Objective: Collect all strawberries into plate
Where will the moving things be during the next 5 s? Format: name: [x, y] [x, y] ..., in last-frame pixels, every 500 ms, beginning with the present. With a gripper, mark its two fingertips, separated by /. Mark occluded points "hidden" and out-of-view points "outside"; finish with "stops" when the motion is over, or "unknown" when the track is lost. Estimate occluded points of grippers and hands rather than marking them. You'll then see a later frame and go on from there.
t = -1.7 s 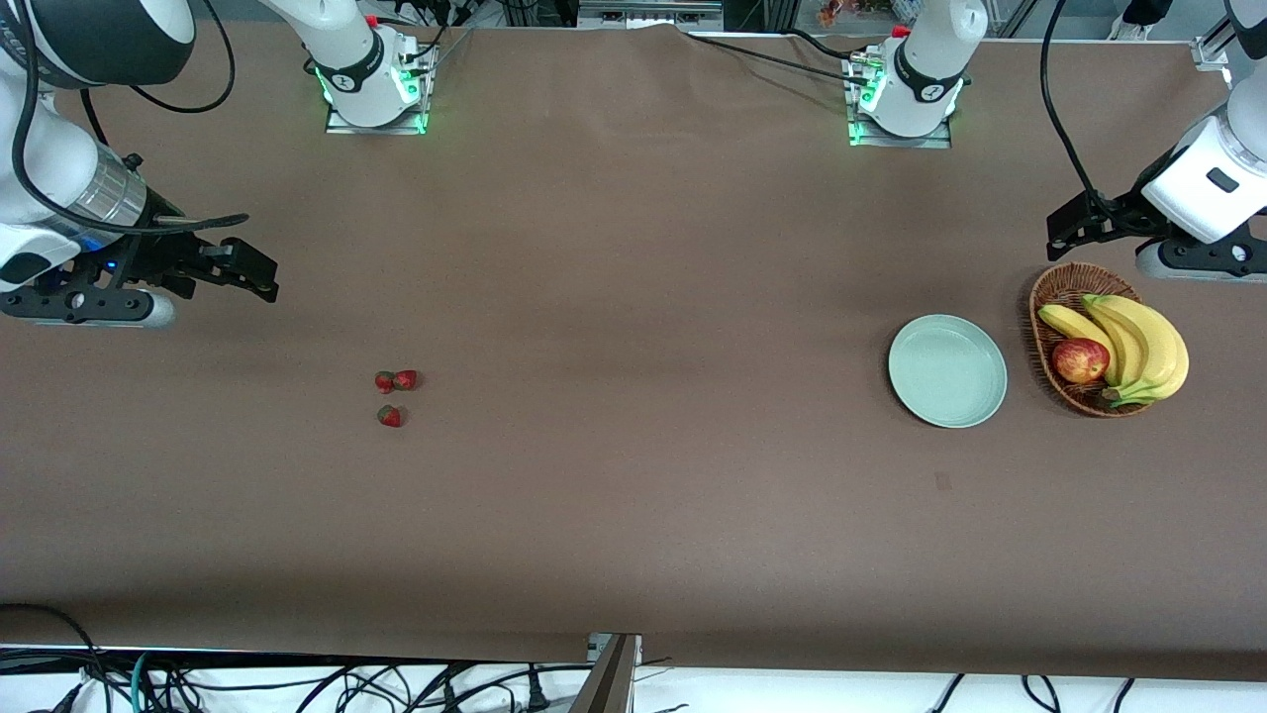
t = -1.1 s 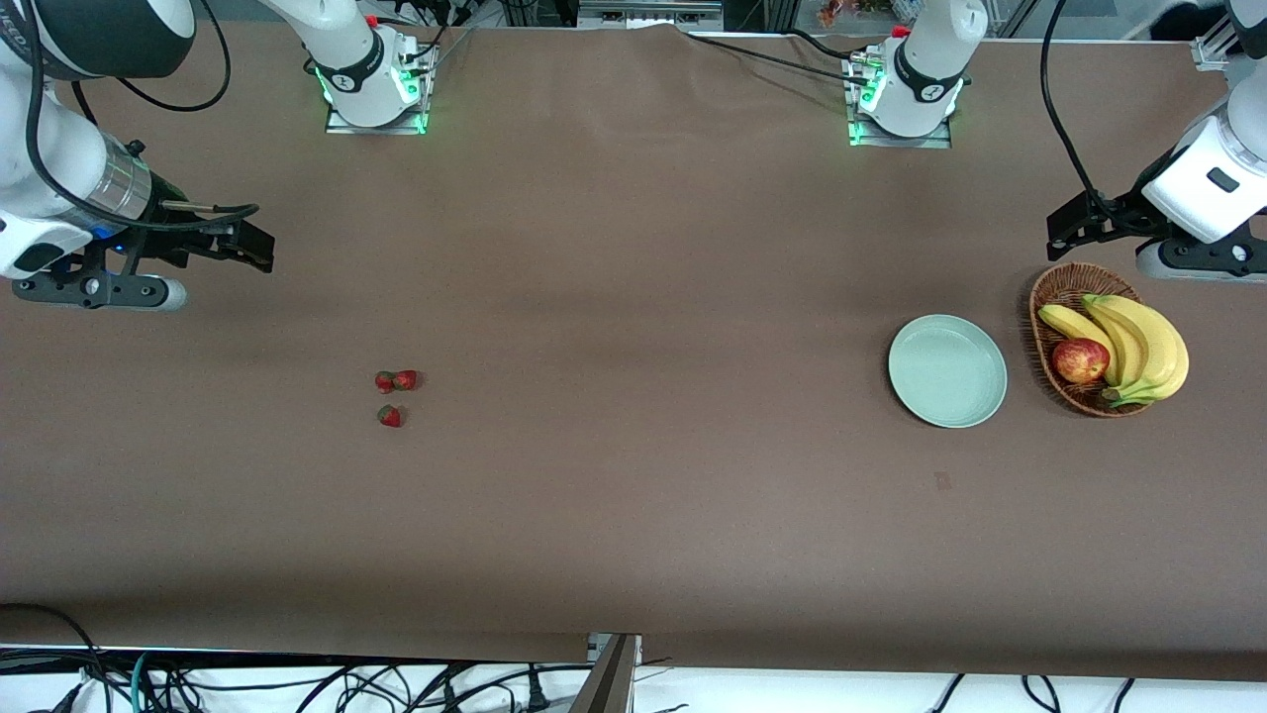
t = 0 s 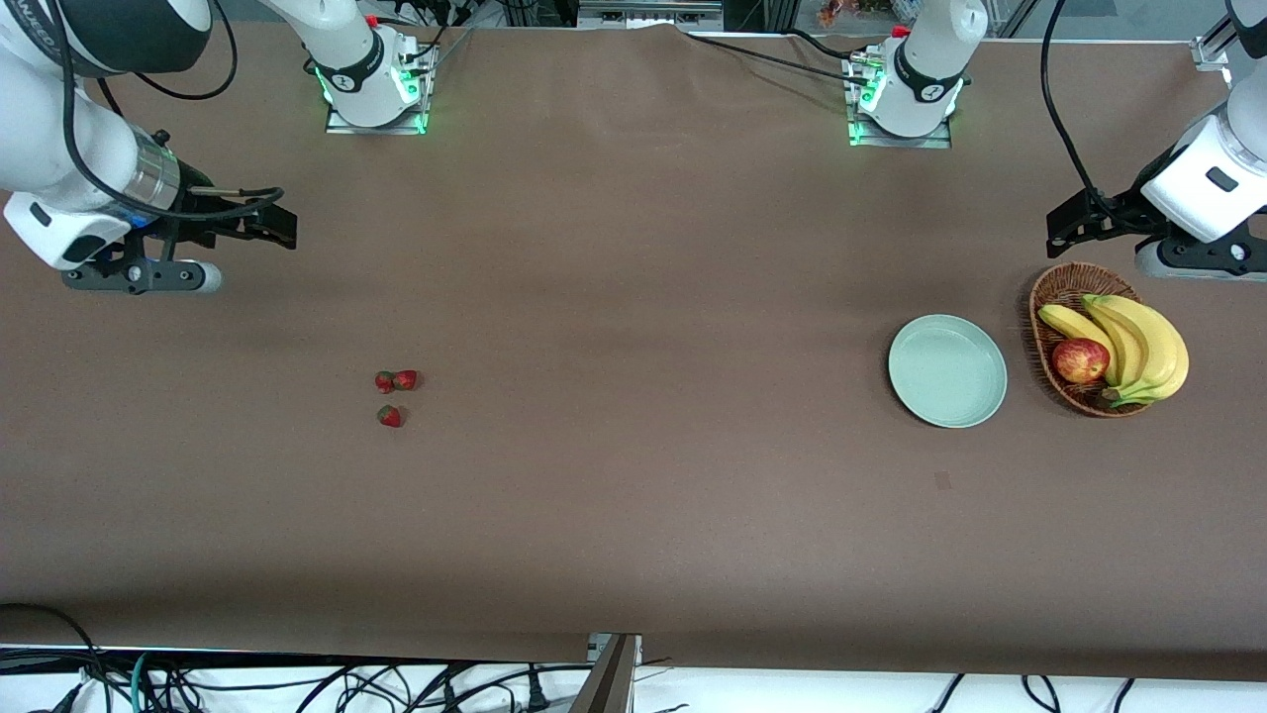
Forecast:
red strawberry: [390, 416] [390, 416] [390, 416] [390, 416] [390, 416] [391, 416] [410, 413] [533, 379] [679, 325] hidden hidden
robot's right gripper: [217, 241]/[291, 243] [283, 294]/[346, 294] [338, 364]/[393, 361] [348, 405]/[398, 401] [359, 418]/[403, 413] [376, 419]/[397, 417] [393, 413]/[412, 412] [515, 377]/[534, 381] [664, 329]/[682, 334] [716, 310]/[733, 313] [698, 321]/[728, 327]

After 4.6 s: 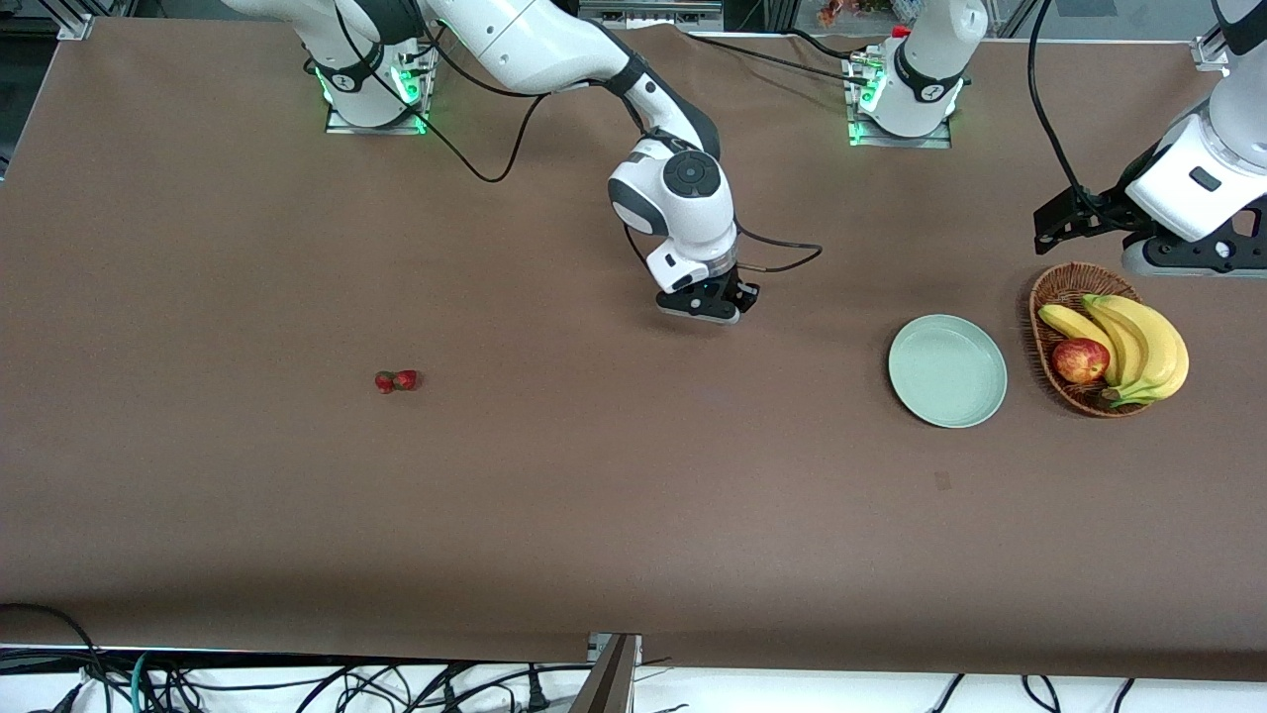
robot's left gripper: [1040, 246]/[1121, 248] [1035, 247]/[1115, 248] [967, 259]/[1035, 264] [895, 287]/[951, 291] [794, 299]/[851, 301] [729, 318]/[781, 325] [706, 320]/[757, 321] [697, 325]/[740, 325] [700, 324]/[734, 324] [705, 326]/[722, 326] [767, 316]/[786, 318]
robot's right gripper: [713, 313]/[731, 317] [696, 322]/[729, 328] [692, 318]/[736, 327] [580, 324]/[641, 334] [426, 325]/[493, 327] [288, 269]/[358, 263] [211, 235]/[283, 226] [207, 231]/[279, 222] [213, 238]/[285, 229] [276, 283]/[341, 273] [320, 330]/[379, 319]

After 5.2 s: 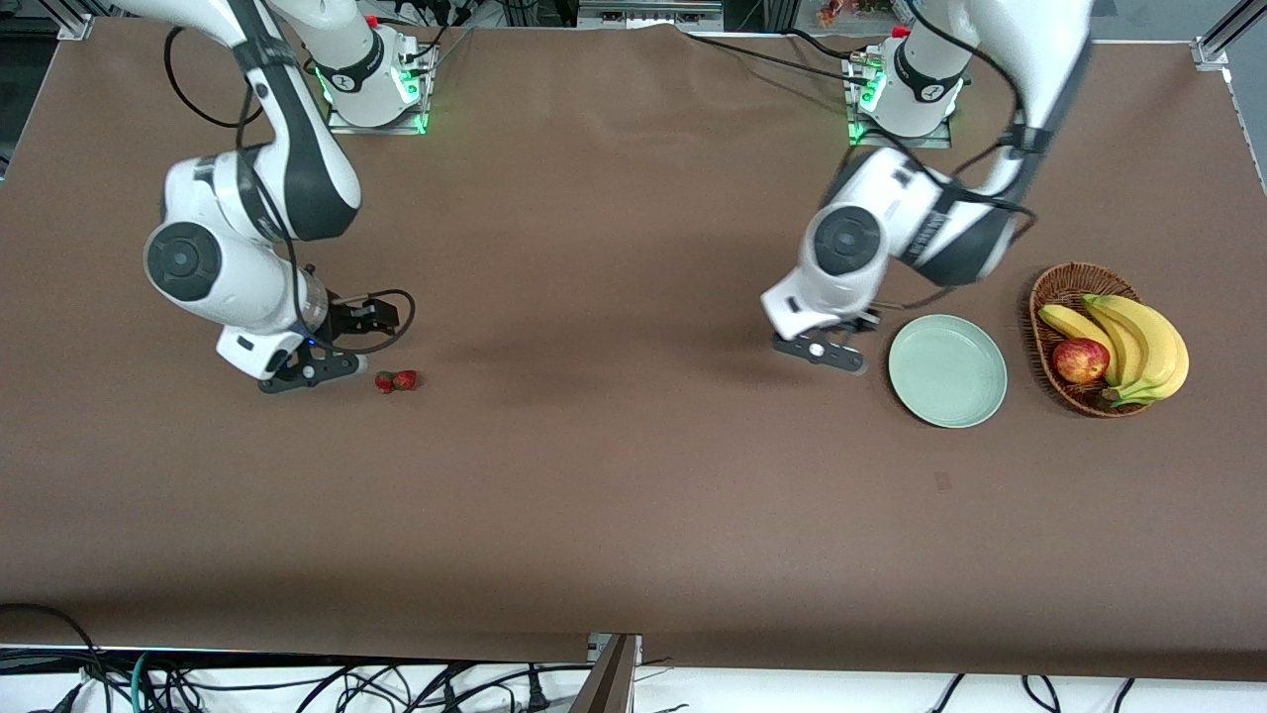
red strawberry: [406, 380] hidden hidden hidden hidden hidden hidden hidden hidden [725, 316] [725, 323]
robot's left gripper: [815, 321]/[834, 326] [937, 344]/[952, 358] [942, 362]/[951, 377] [941, 354]/[961, 389] [965, 328]/[995, 378] [962, 302]/[1007, 346] [936, 297]/[992, 327] [934, 293]/[991, 322] [941, 299]/[995, 329] [936, 298]/[989, 329] [930, 300]/[984, 326]
robot's right gripper: [331, 344]/[388, 330] [395, 379]/[442, 354] [380, 396]/[424, 364] [387, 394]/[428, 363] [389, 389]/[422, 365] [396, 383]/[415, 370] [426, 385]/[446, 373] [578, 360]/[601, 354] [690, 322]/[713, 321] [713, 318]/[736, 318] [687, 328]/[740, 332]

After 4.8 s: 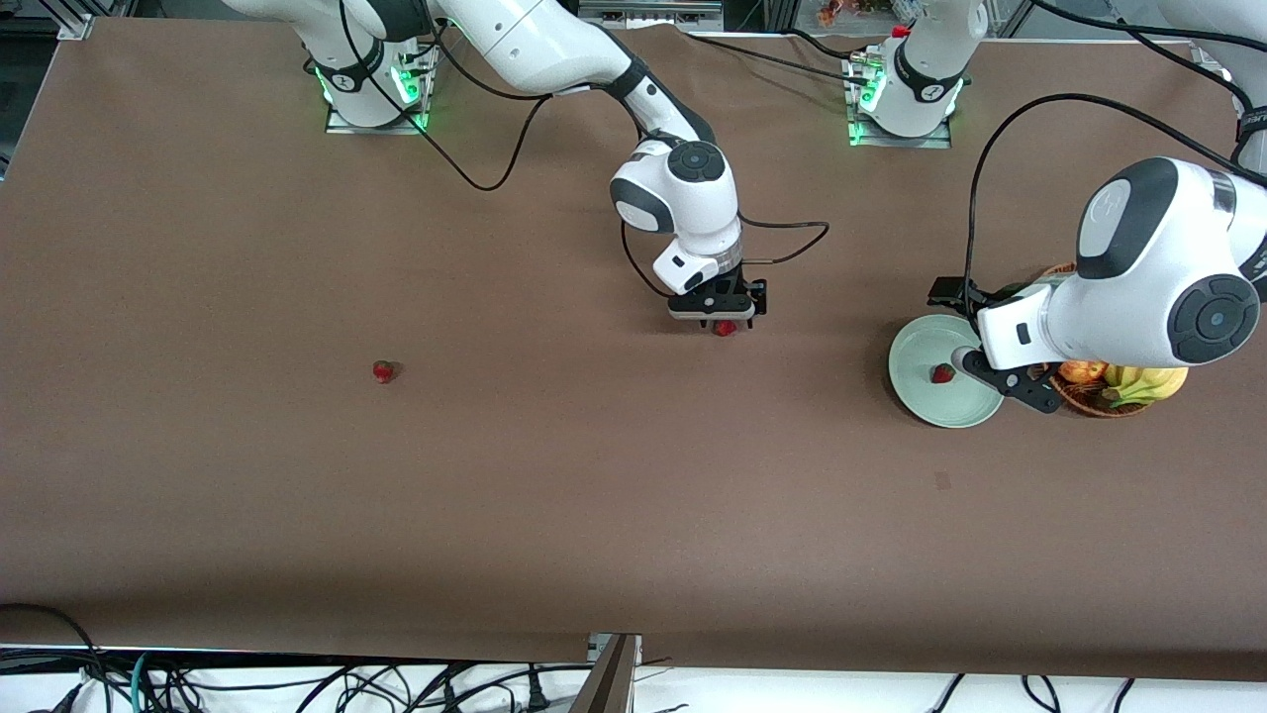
robot's left gripper: [934, 299]/[988, 328] [907, 298]/[965, 319] [810, 320]/[863, 335] [735, 311]/[788, 319] [716, 315]/[767, 320] [708, 323]/[757, 329] [710, 322]/[744, 326] [717, 326]/[738, 329] [759, 330]/[782, 333] [857, 338]/[880, 348] [953, 329]/[973, 343]
robot's right gripper: [706, 324]/[748, 325] [633, 339]/[690, 348] [500, 324]/[565, 333] [307, 269]/[376, 275] [219, 246]/[290, 246] [221, 246]/[292, 245] [216, 242]/[286, 242] [215, 239]/[286, 239] [217, 238]/[287, 238] [229, 244]/[297, 244] [300, 313]/[357, 314]

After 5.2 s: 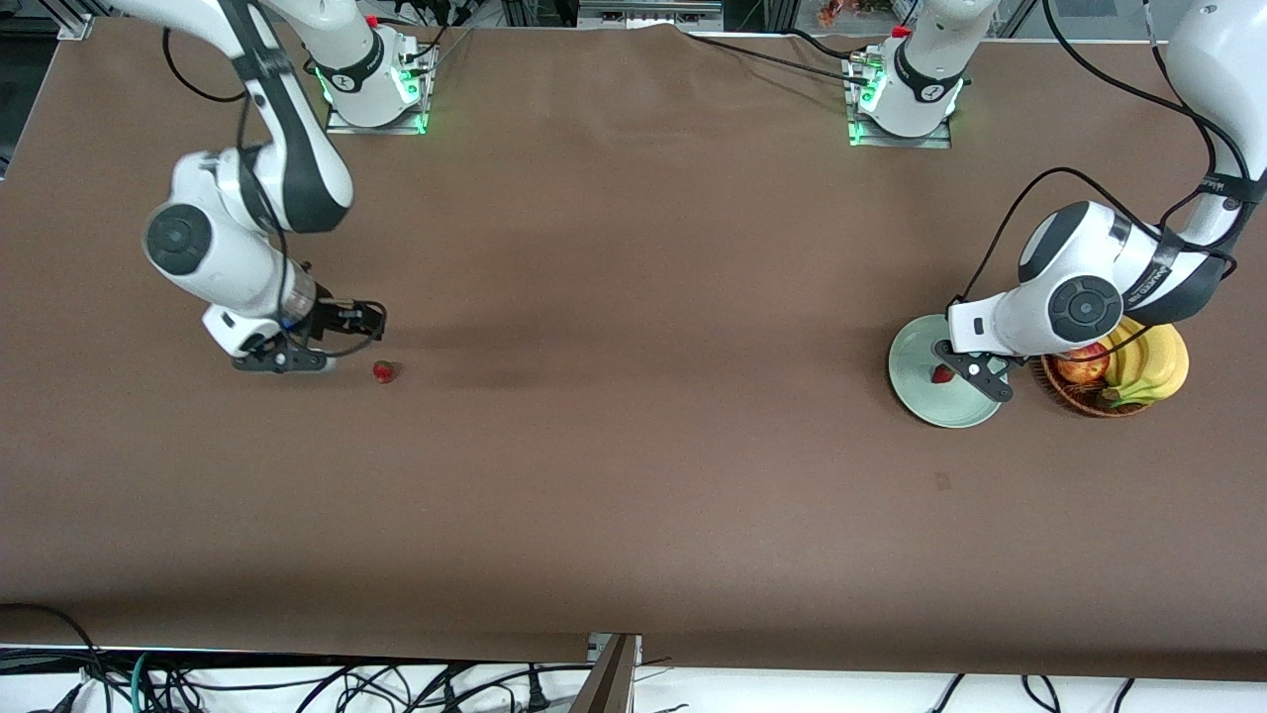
red strawberry: [384, 370] [384, 370] [384, 371] [388, 374] [457, 369] [606, 355] [708, 353] [739, 342] [742, 349] [742, 349] hidden
robot's left gripper: [957, 327]/[977, 342] [940, 316]/[982, 350] [936, 312]/[979, 345] [951, 301]/[1001, 335] [910, 299]/[968, 320] [891, 297]/[951, 314] [886, 295]/[946, 313] [865, 292]/[925, 309] [864, 295]/[924, 312] [788, 322]/[843, 343] [738, 333]/[789, 356]
robot's right gripper: [321, 334]/[375, 334] [356, 366]/[406, 362] [365, 368]/[398, 364] [374, 374]/[391, 372] [439, 369]/[457, 370] [602, 350]/[620, 354] [707, 349]/[723, 353] [730, 337]/[752, 342] [711, 343]/[754, 356] [580, 359]/[636, 377] [417, 329]/[482, 335]

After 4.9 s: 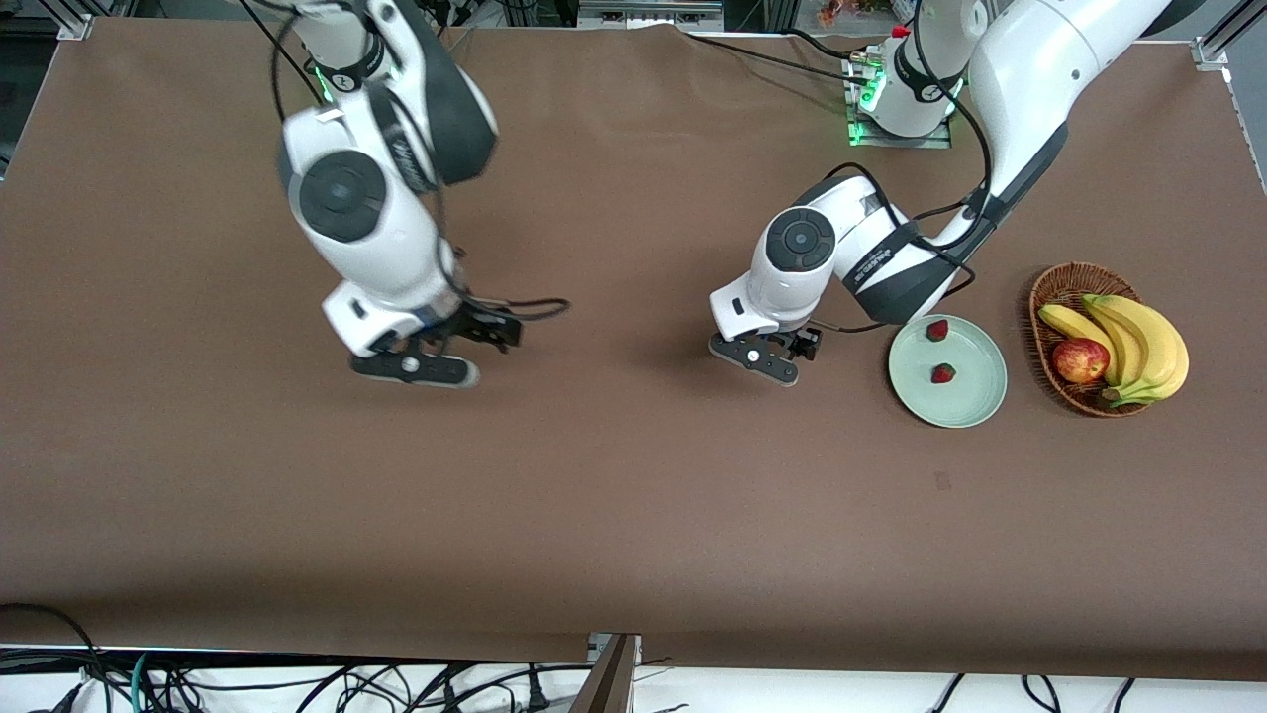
robot's left gripper: [739, 330]/[790, 352] [728, 339]/[776, 357] [715, 334]/[764, 347] [723, 341]/[764, 353] [734, 346]/[751, 351] [776, 364]/[794, 371] [881, 368]/[897, 380] [900, 358]/[927, 386] [889, 344]/[928, 385] [960, 322]/[1007, 365] [975, 309]/[1036, 343]
robot's right gripper: [437, 339]/[502, 347] [287, 250]/[357, 250] [171, 232]/[245, 229] [163, 228]/[240, 224] [146, 232]/[226, 229] [146, 243]/[226, 240] [148, 246]/[228, 243] stops

